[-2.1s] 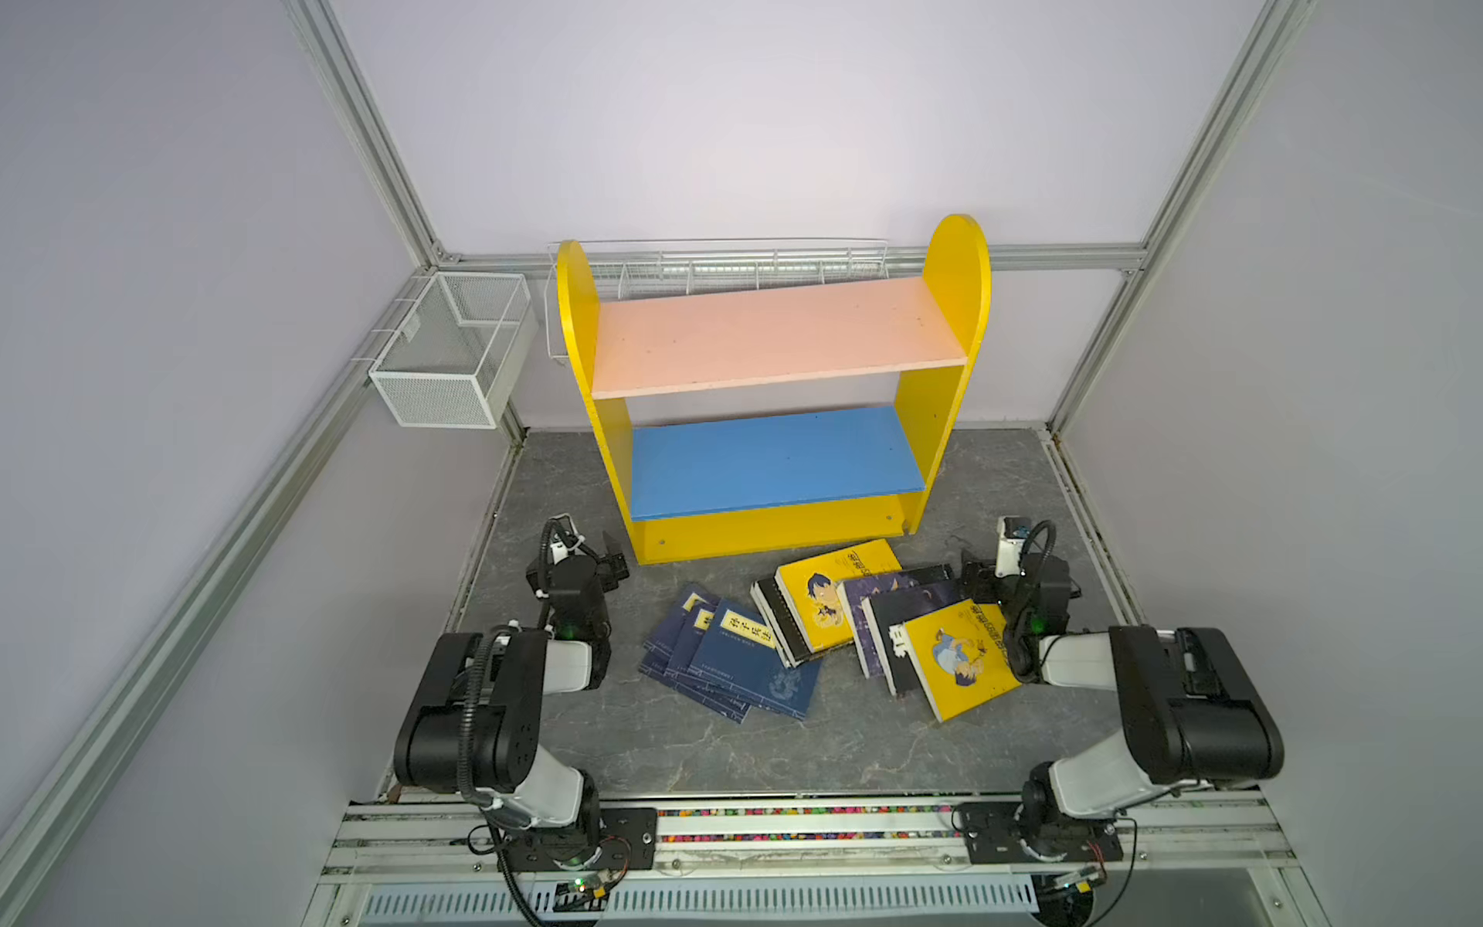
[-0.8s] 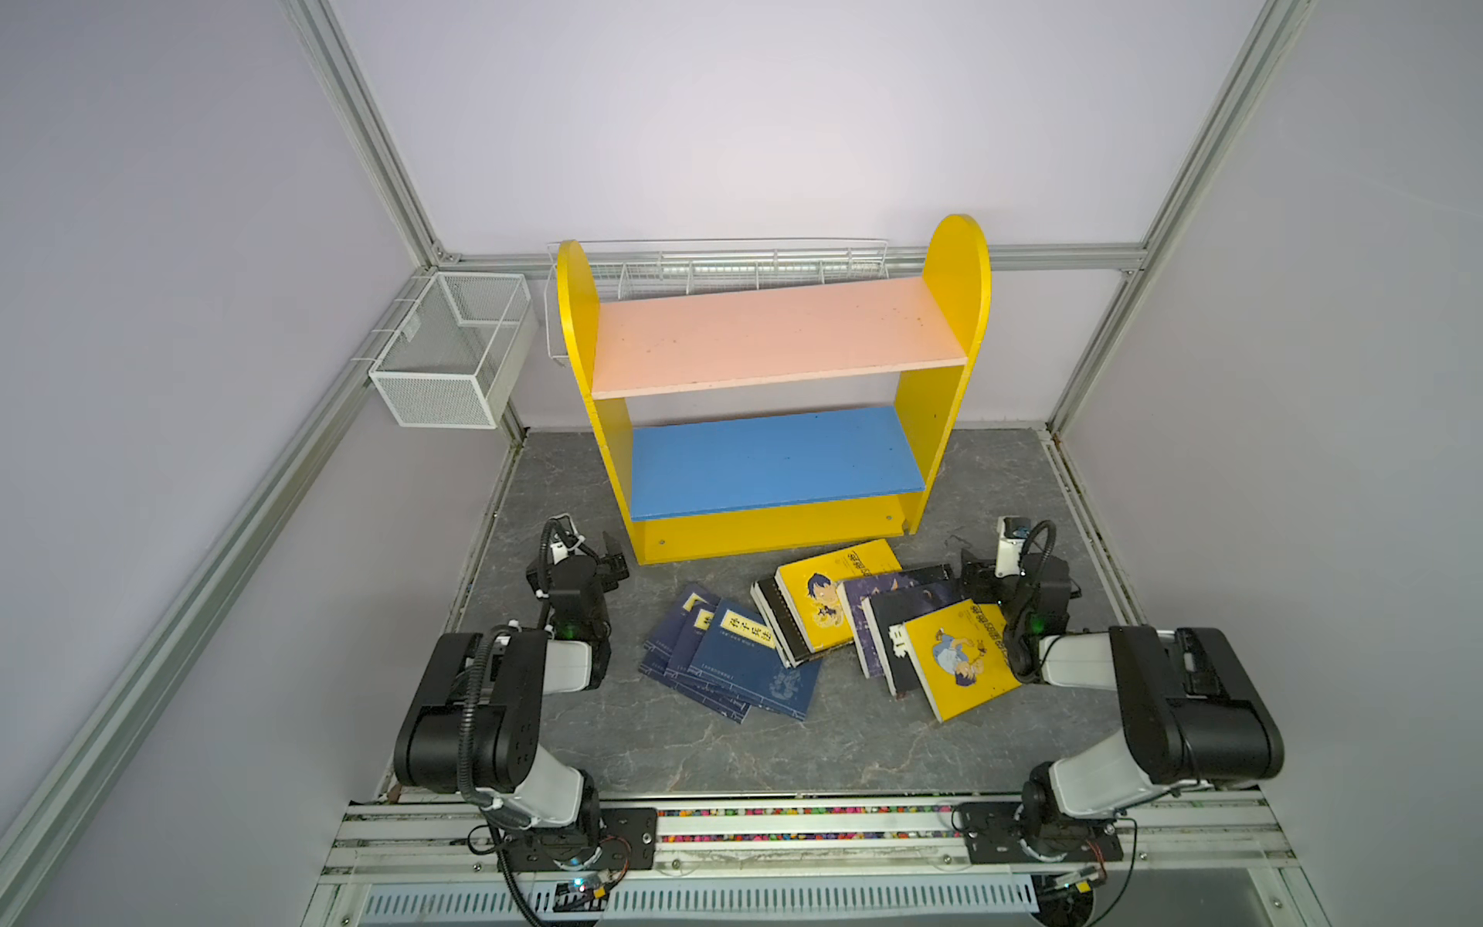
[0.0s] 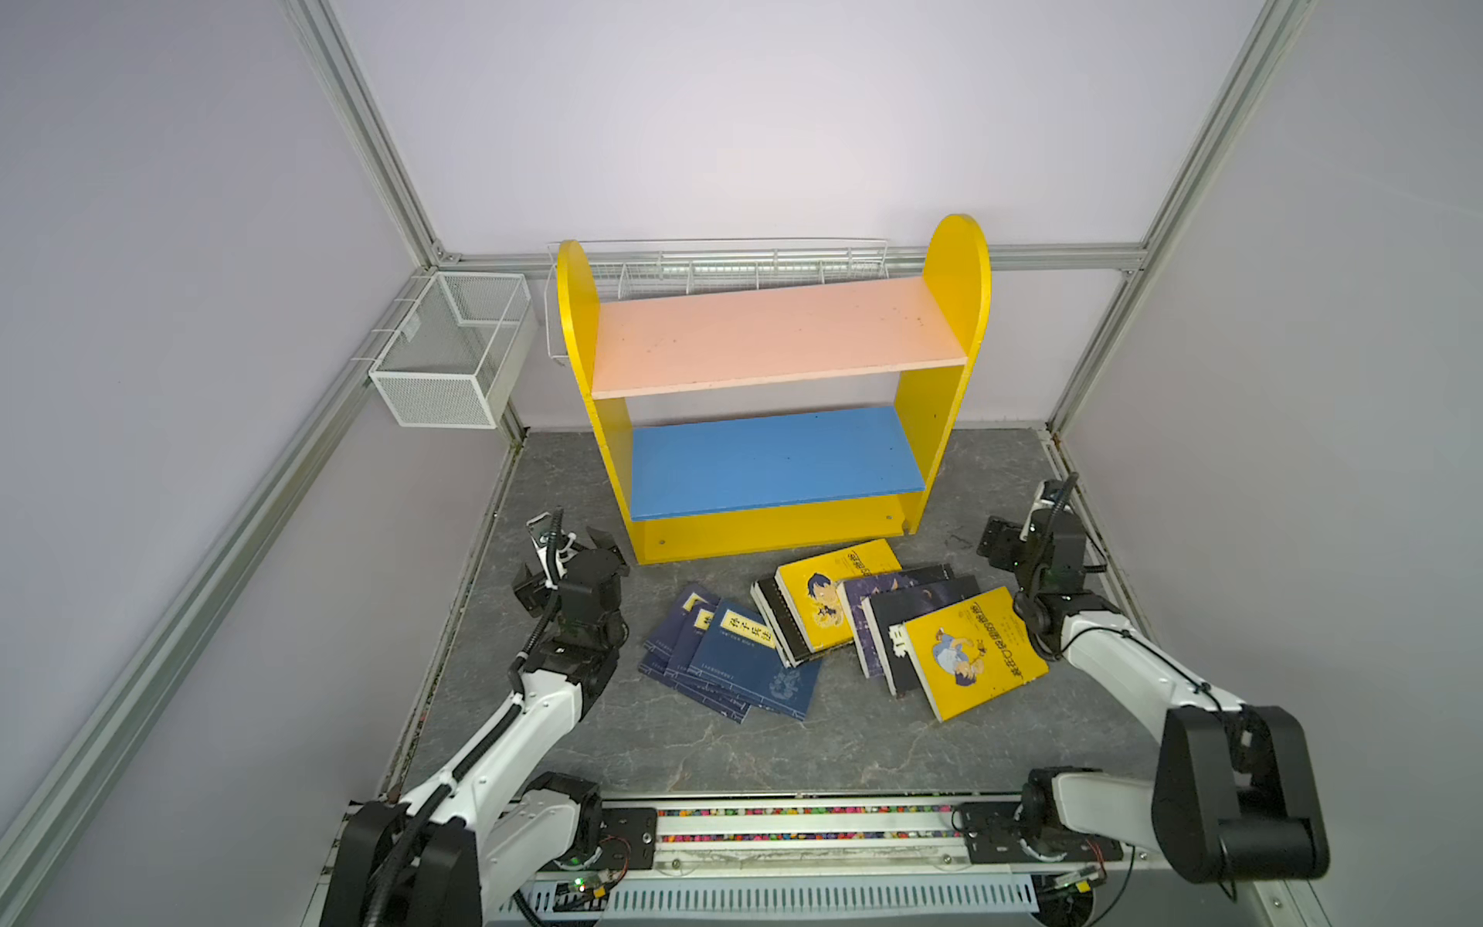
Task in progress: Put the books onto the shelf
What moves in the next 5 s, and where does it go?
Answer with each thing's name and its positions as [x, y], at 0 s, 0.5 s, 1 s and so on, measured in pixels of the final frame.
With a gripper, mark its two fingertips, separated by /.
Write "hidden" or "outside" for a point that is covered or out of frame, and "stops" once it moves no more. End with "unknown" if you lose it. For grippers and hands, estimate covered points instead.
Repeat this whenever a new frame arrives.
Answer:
yellow illustrated book: [973, 651] [973, 651] [973, 651] [973, 646] [972, 633] [977, 624] [984, 616] [975, 609] [969, 593] [1007, 593] [1008, 592]
robot's left gripper: [525, 565]/[586, 532] [654, 598]/[715, 584] [815, 586]/[874, 604] [884, 558]/[935, 581] [912, 585]/[937, 597] [916, 588]/[926, 593] [917, 589]/[922, 591] [916, 590]/[918, 591] [906, 588]/[908, 589] [909, 595]/[912, 596] [879, 577]/[895, 583]
robot's right gripper: [993, 520]/[1047, 535] [988, 599]/[1032, 638] [964, 661]/[1008, 704] [951, 644]/[981, 691] [948, 636]/[972, 680] [960, 634]/[979, 669] [983, 631]/[998, 653] [988, 639]/[998, 653] [964, 600]/[974, 612] [982, 609]/[1004, 635] [1036, 593]/[1065, 636]

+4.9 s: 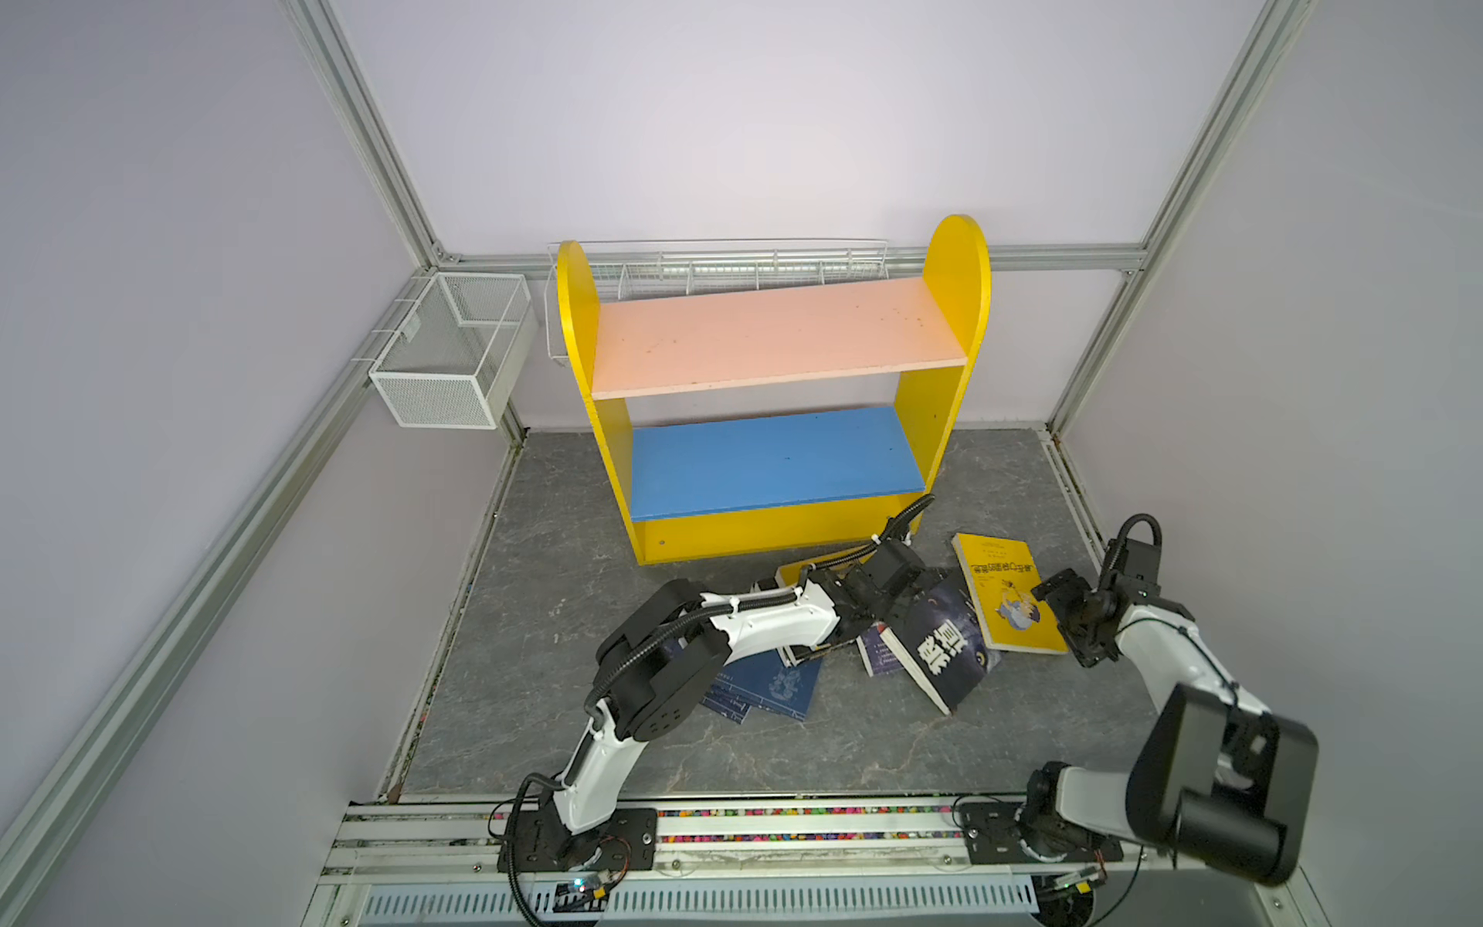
yellow illustrated book: [1010, 593] [1001, 587] [983, 589] [969, 587] [963, 576] [958, 566] [935, 541] [894, 487] [869, 461] [853, 453] [837, 444]
robot's left gripper: [890, 584]/[896, 587] [896, 561]/[939, 578] [908, 565]/[954, 583] [919, 570]/[930, 574] [915, 570]/[919, 571] [847, 555]/[886, 562] [756, 576]/[802, 564] [776, 568]/[819, 555] [820, 546]/[855, 534] [825, 529]/[850, 516] [824, 518]/[845, 505]
robot's right gripper: [1039, 593]/[1071, 639] [1014, 572]/[1044, 608] [964, 599]/[997, 629] [958, 597]/[980, 626] [961, 601]/[966, 610] [968, 604]/[972, 608] [949, 592]/[953, 594] [895, 525]/[899, 527] [864, 490]/[867, 493] [846, 492]/[848, 495] [843, 493]/[845, 496]

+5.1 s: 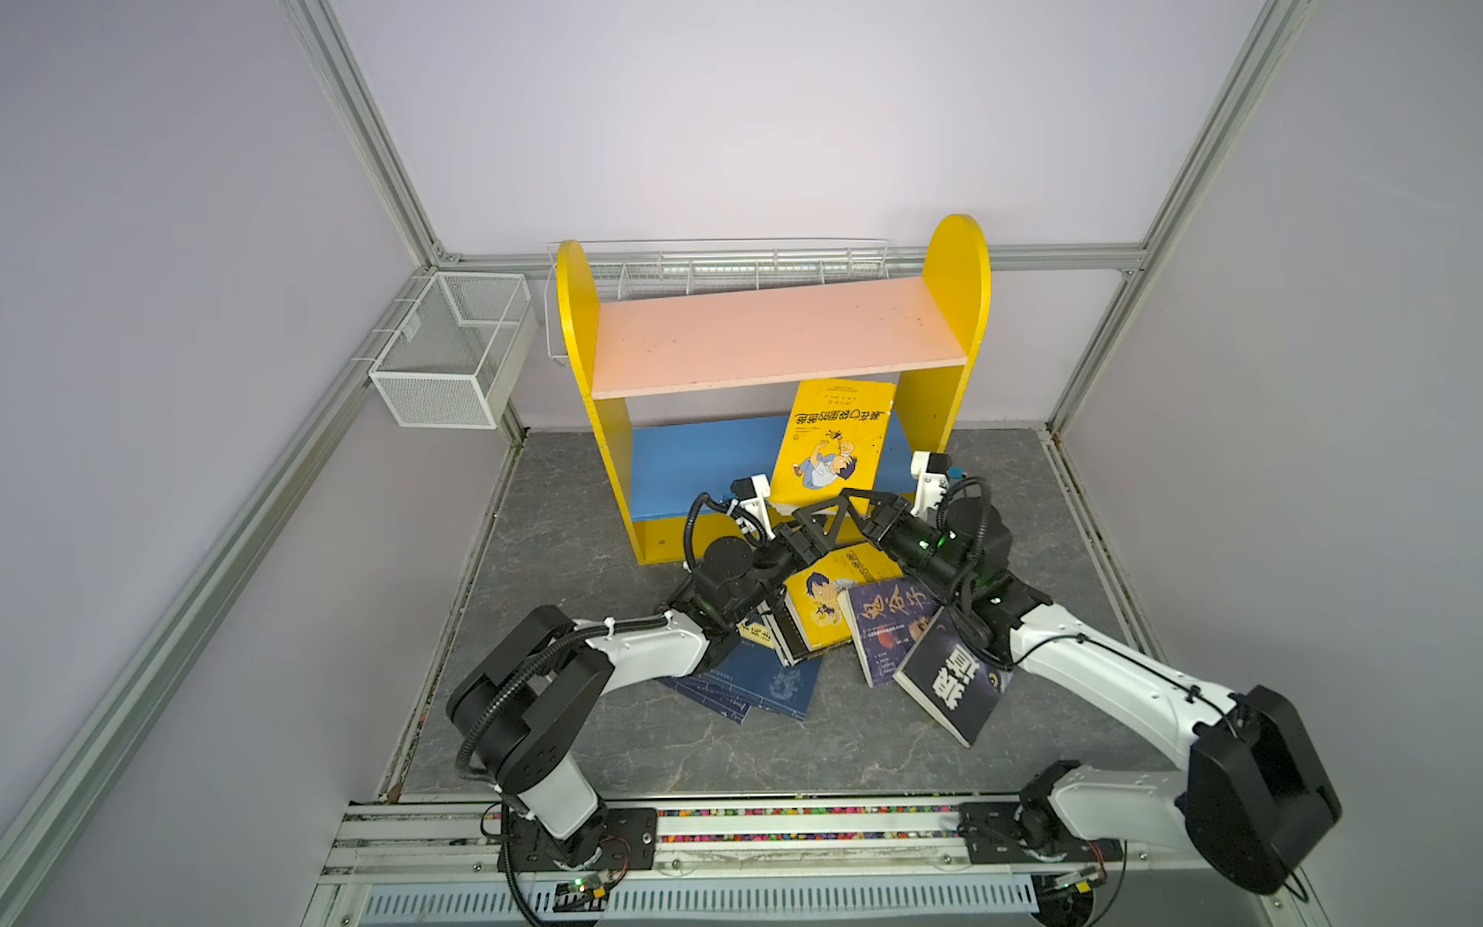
yellow illustrated book: [834, 443] [830, 447] [823, 473] [824, 494] [834, 500] [843, 500] [858, 493] [856, 484] [821, 466] [846, 465] [856, 452]
robot's left gripper: [826, 516]/[846, 502] [816, 484]/[818, 481] [794, 508]/[798, 506] [796, 531]/[800, 530] [806, 531]/[810, 531] [797, 526]/[815, 520] [814, 537]/[830, 531] [818, 528]/[820, 527] [781, 479]/[785, 477] [805, 481]/[809, 480] [814, 463]/[823, 461]
robot's right gripper: [841, 492]/[844, 495] [838, 497]/[840, 500] [887, 501]/[905, 515] [883, 522]/[896, 532] [872, 514]/[876, 519] [881, 518]/[883, 521] [894, 507]/[895, 510] [897, 506]/[898, 509] [931, 525]/[947, 543] [955, 545]/[976, 564] [954, 548]/[975, 567]

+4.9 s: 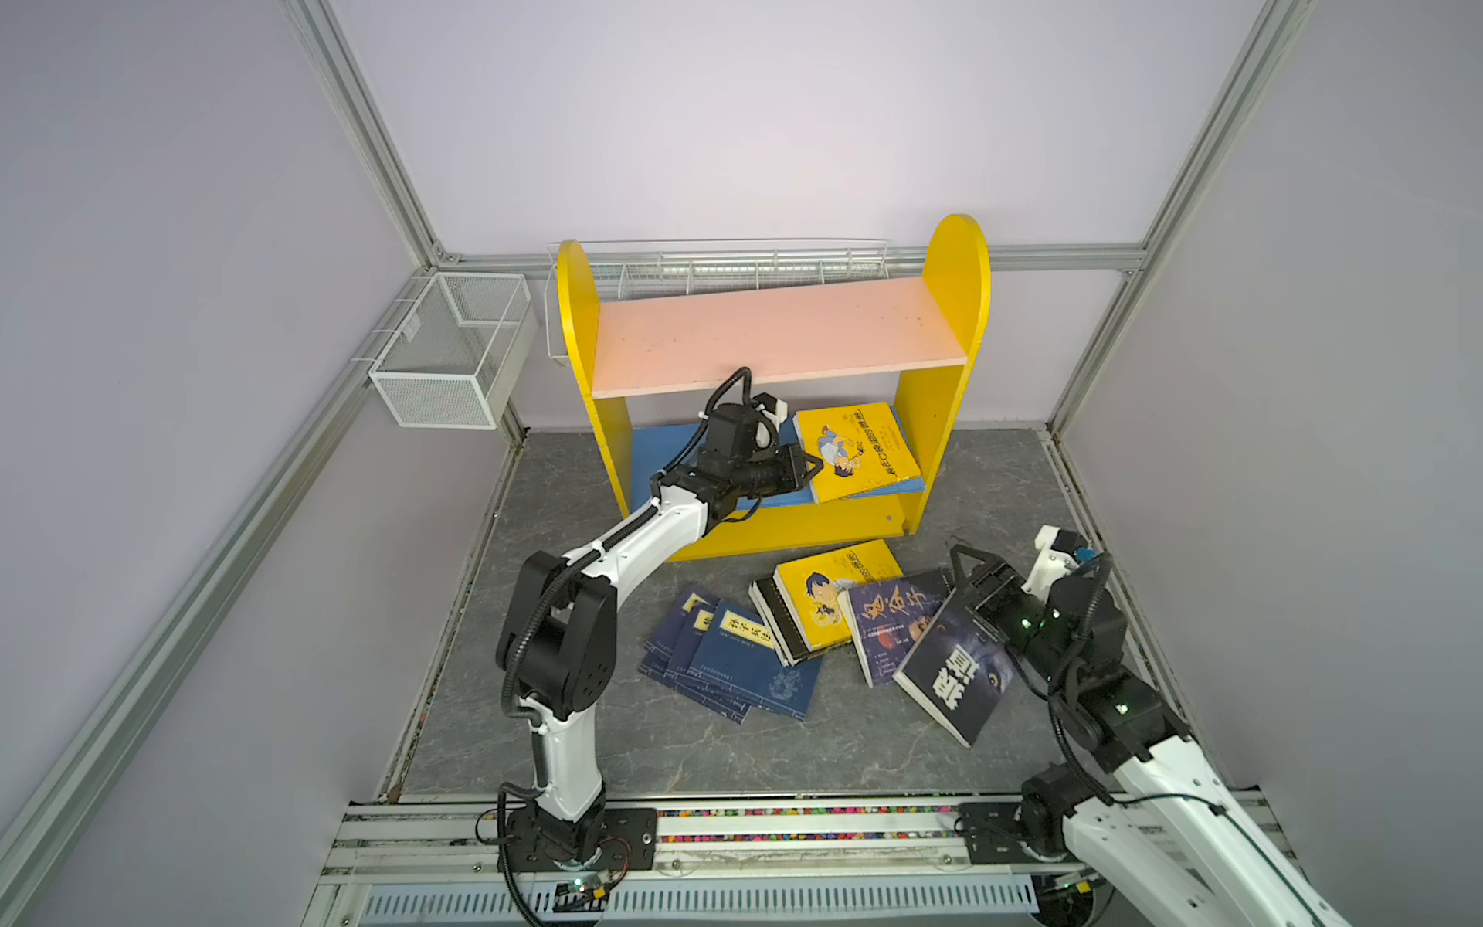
black book with white title: [962, 663] [962, 663] [962, 663] [962, 663] [962, 663] [962, 663] [962, 663] [949, 632] [941, 595] [943, 582] [943, 549]
robot's left gripper: [817, 466]/[821, 465] [776, 465]/[824, 452] [776, 489]/[831, 487] [784, 481]/[831, 483] [796, 465]/[839, 466] [770, 476]/[827, 477] [878, 567]/[931, 598] [889, 597]/[928, 621] [876, 584]/[907, 597] [874, 581]/[904, 593] [829, 554]/[873, 557]
robot's right gripper: [954, 548]/[975, 567] [953, 549]/[974, 568] [949, 557]/[971, 577] [943, 562]/[967, 582] [942, 566]/[967, 586] [981, 601]/[1018, 643] [980, 665]/[1012, 716] [944, 634]/[968, 675] [938, 611]/[954, 635] [941, 607]/[944, 613] [951, 579]/[953, 583]

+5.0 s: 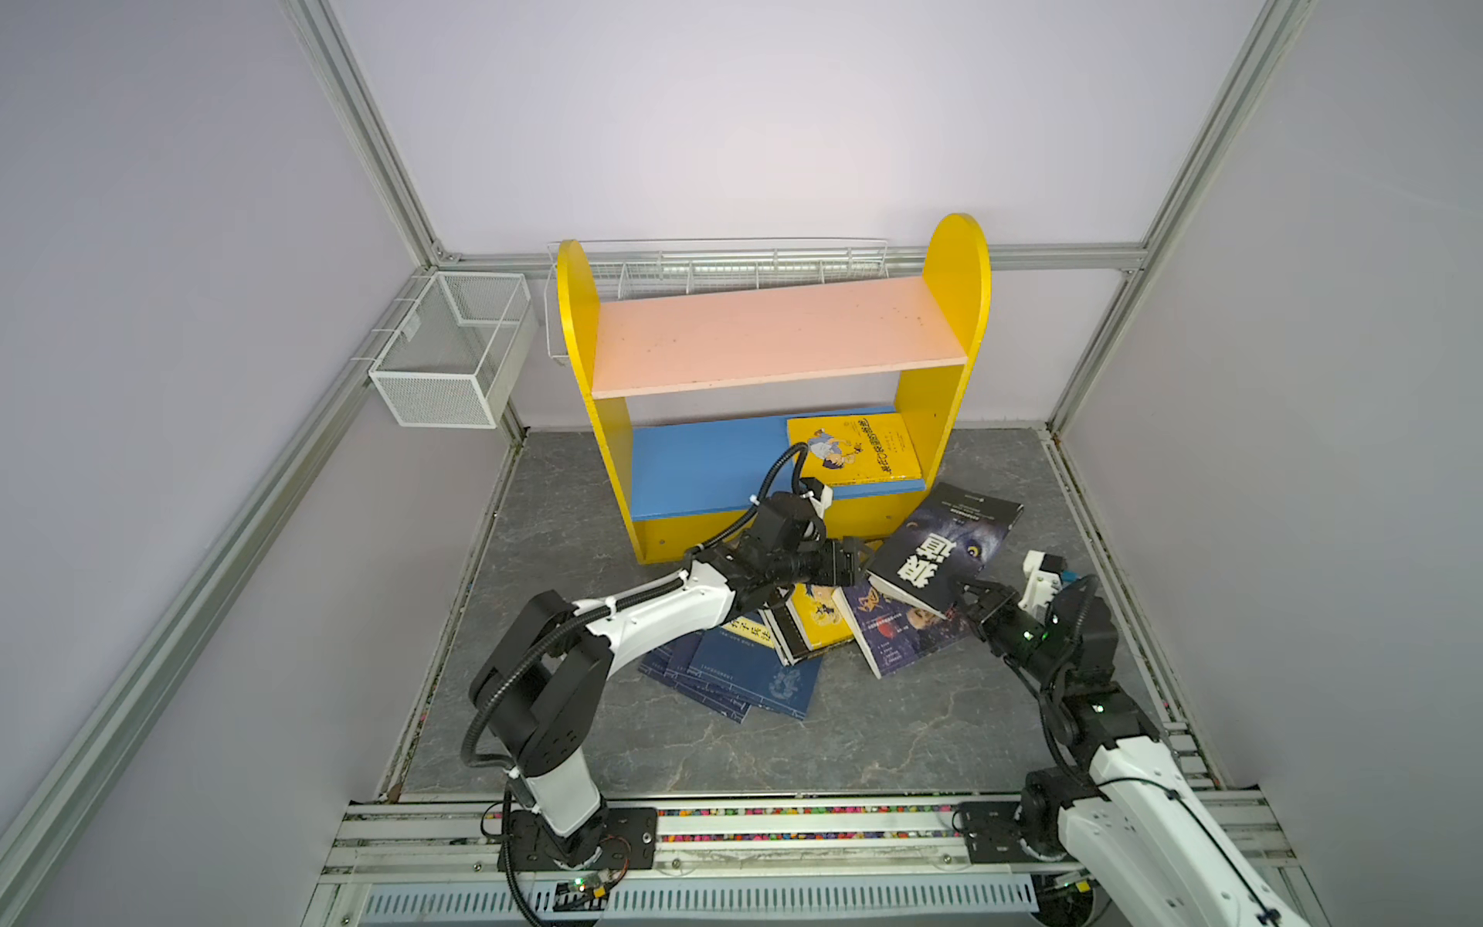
black book with white title: [943, 549] [950, 514] [955, 494] [964, 482] [961, 487] [898, 494] [829, 470] [849, 452] [865, 455] [853, 462] [853, 463]
robot's left gripper: [829, 554]/[873, 557] [872, 571]/[907, 572] [902, 558]/[930, 558] [923, 544]/[946, 538] [913, 526]/[921, 520] [888, 529]/[891, 527] [784, 488]/[790, 486] [810, 461]/[816, 461] [828, 447]/[833, 447] [808, 481]/[814, 479] [814, 487]/[818, 484]
robot's right gripper: [951, 579]/[953, 583] [954, 547]/[955, 551] [955, 525]/[956, 529] [958, 521]/[959, 525] [957, 527]/[958, 531] [951, 548]/[961, 561] [974, 569]/[993, 590] [971, 572]/[992, 593] [970, 575]/[991, 596] [923, 554]/[948, 571] [892, 520]/[910, 540]

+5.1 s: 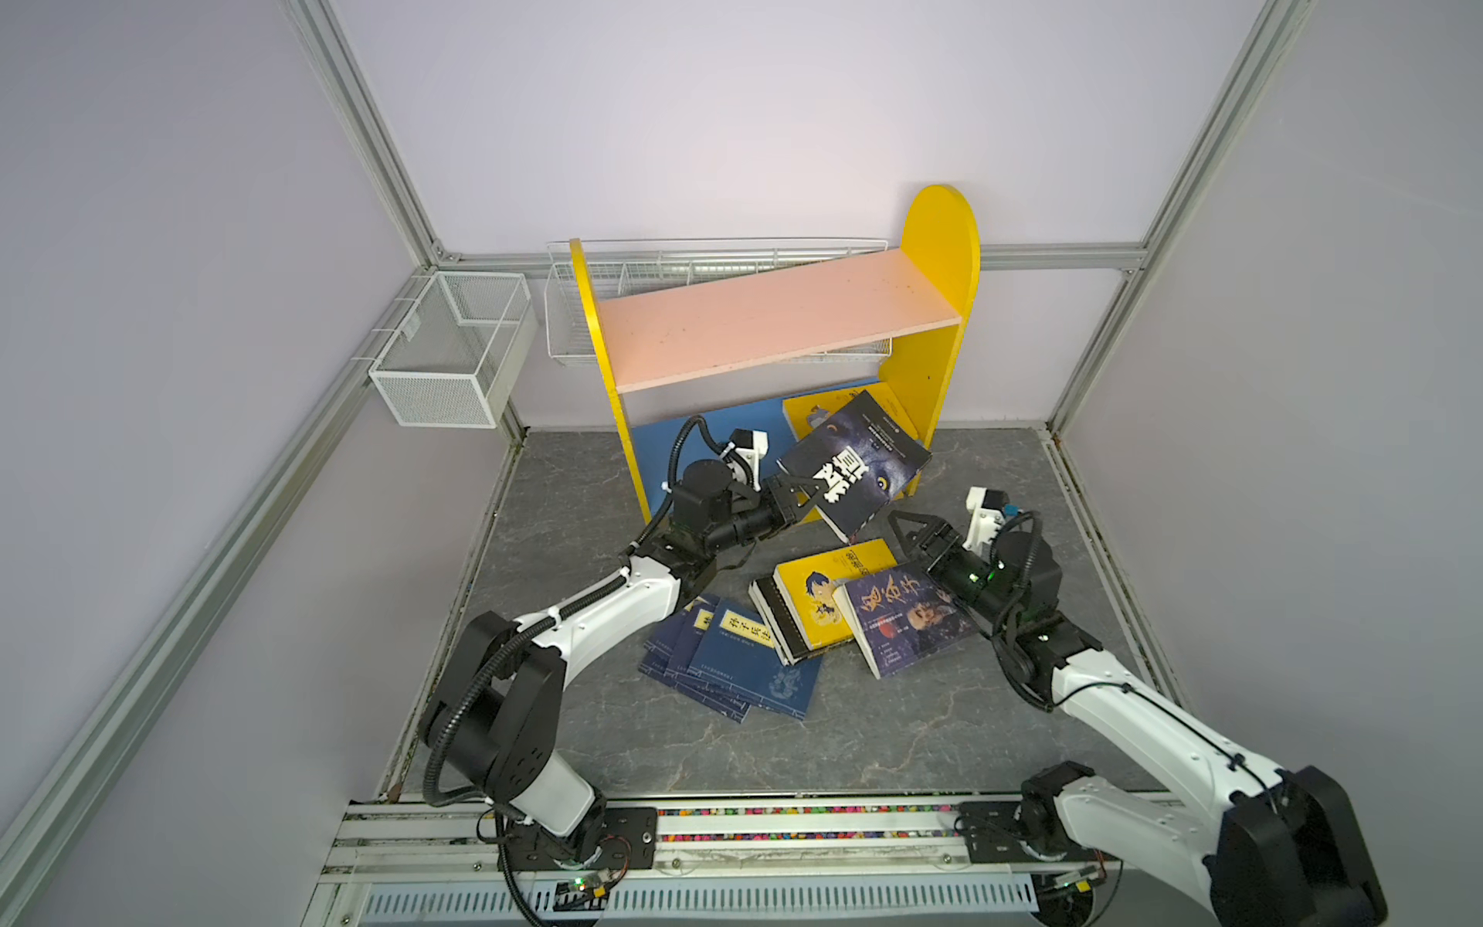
black book with white title: [853, 463] [871, 477] [879, 480] [890, 498] [894, 509] [896, 513] [899, 514] [895, 514] [885, 514] [868, 447] [859, 432]
robot's left gripper: [821, 489]/[825, 487] [835, 506]/[838, 504] [804, 521]/[836, 506] [635, 517]/[683, 492] [614, 494]/[658, 478] [628, 462]/[646, 455] [632, 463]/[646, 458] [635, 479]/[652, 475] [658, 500]/[660, 501] [637, 506]/[671, 510] [634, 511]/[671, 514]
robot's right gripper: [890, 515]/[907, 534] [891, 503]/[894, 509] [896, 503]/[898, 507] [911, 523]/[914, 526] [915, 532]/[919, 535] [915, 536]/[919, 539] [919, 538]/[923, 540] [920, 538]/[924, 540] [908, 535]/[912, 538] [887, 464]/[890, 467] [872, 450]/[873, 454]

